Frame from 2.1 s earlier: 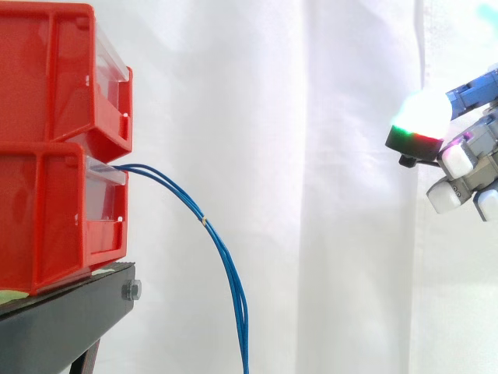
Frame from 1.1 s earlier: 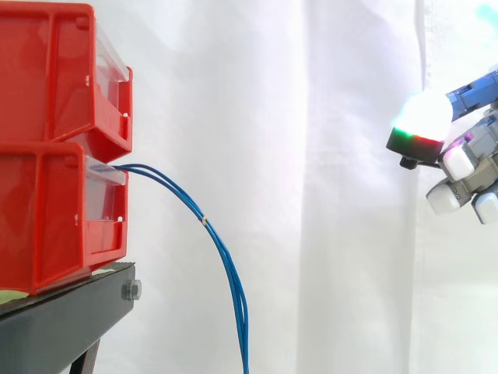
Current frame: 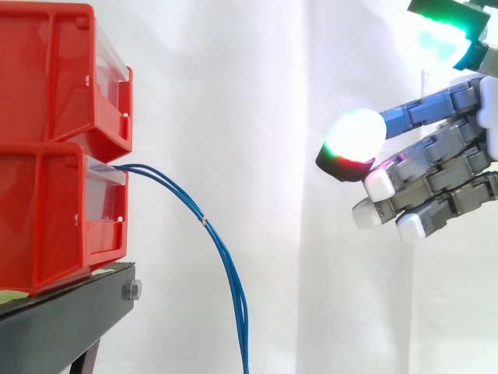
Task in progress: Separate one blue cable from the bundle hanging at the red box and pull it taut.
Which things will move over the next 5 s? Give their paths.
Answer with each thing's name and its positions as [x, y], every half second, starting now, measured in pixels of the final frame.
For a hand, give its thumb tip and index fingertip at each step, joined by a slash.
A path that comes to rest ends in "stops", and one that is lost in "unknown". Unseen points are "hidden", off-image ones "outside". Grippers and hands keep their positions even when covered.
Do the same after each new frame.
five-fingered robot hand: [406, 37]/[331, 143] [366, 104]/[295, 203] [327, 170]/[259, 263] [277, 170]/[205, 267] [258, 203]/[180, 304] [237, 213]/[160, 315] [231, 203]/[160, 301] [236, 201]/[171, 276] [235, 179]/[167, 250] [234, 178]/[166, 249] [230, 195]/[160, 266]

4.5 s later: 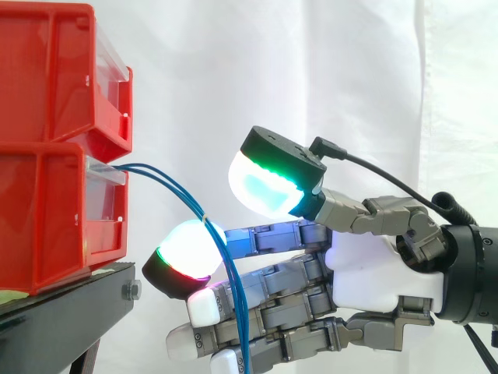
blue cable: [218, 232] [217, 233] [217, 233] [217, 233] [217, 233] [218, 232] [221, 231] [222, 232] [238, 221] [258, 208] [266, 203]
blue cable bundle: [216, 236] [215, 237] [214, 237] [215, 237] [215, 236] [216, 235] [219, 235] [221, 236] [236, 225] [255, 211] [264, 205]
five-fingered robot hand: [234, 178]/[166, 249] [230, 195]/[160, 266] [225, 208]/[156, 280] [221, 210]/[155, 274] [216, 201]/[154, 247] [214, 200]/[154, 239] [212, 208]/[163, 240] [212, 213]/[167, 242] [228, 203]/[186, 234] [248, 190]/[210, 223] [264, 197]/[219, 218]

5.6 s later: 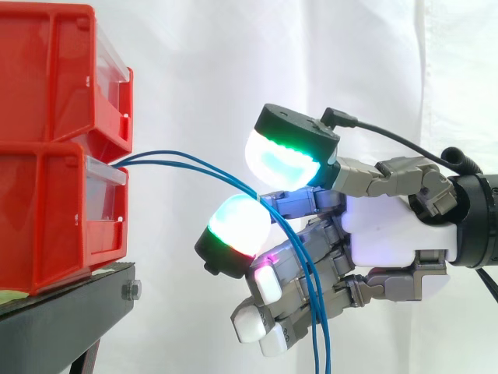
five-fingered robot hand: [251, 155]/[219, 218] [260, 186]/[222, 217] [266, 208]/[223, 216] [261, 195]/[224, 216] [256, 182]/[224, 216] [265, 185]/[226, 213] [258, 171]/[227, 213] [251, 172]/[227, 213] [254, 174]/[227, 213] [259, 174]/[227, 215] [267, 169]/[226, 216]

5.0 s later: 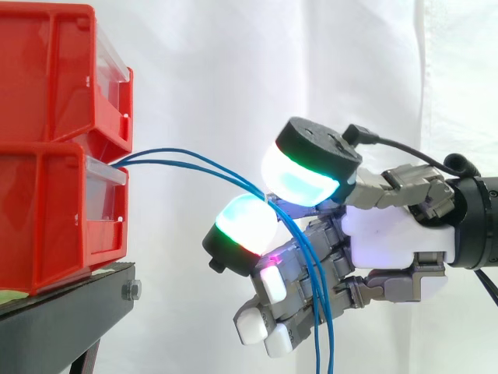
blue cable: [268, 200] [270, 203] [275, 196] [275, 197] [273, 201] [270, 204] [268, 204] [268, 204] [269, 207] stops
five-fingered robot hand: [267, 169]/[226, 216] [252, 176]/[228, 216] [256, 165]/[233, 204] [262, 171]/[235, 206] [260, 175]/[233, 212] [257, 180]/[232, 218] [261, 185]/[231, 220] [265, 188]/[232, 220] [262, 187]/[233, 222] [258, 187]/[234, 223] [266, 191]/[235, 223]

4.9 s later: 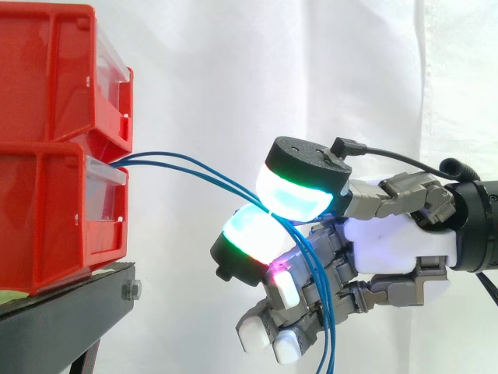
blue cable: [270, 209] [270, 202] [269, 203] [271, 204] [277, 200] [281, 192] [286, 189] [294, 189] stops
blue cable bundle: [268, 212] [265, 211] [265, 212] [253, 219] [246, 222] [223, 237] [217, 241] stops
five-fingered robot hand: [261, 189]/[235, 223] [285, 201]/[235, 221] [263, 175]/[237, 224] [264, 191]/[239, 226] [287, 213]/[247, 218] [291, 174]/[255, 213] [282, 167]/[261, 210] [285, 170]/[270, 207] [287, 172]/[272, 207] [288, 170]/[273, 206] [290, 167]/[274, 203]

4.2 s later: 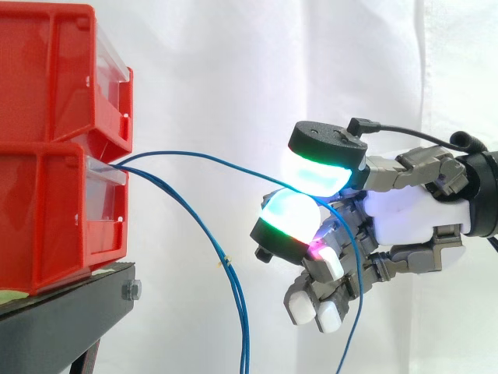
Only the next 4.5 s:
five-fingered robot hand: [287, 171]/[272, 207] [289, 169]/[273, 205] [290, 166]/[274, 202] [292, 164]/[275, 199] stops

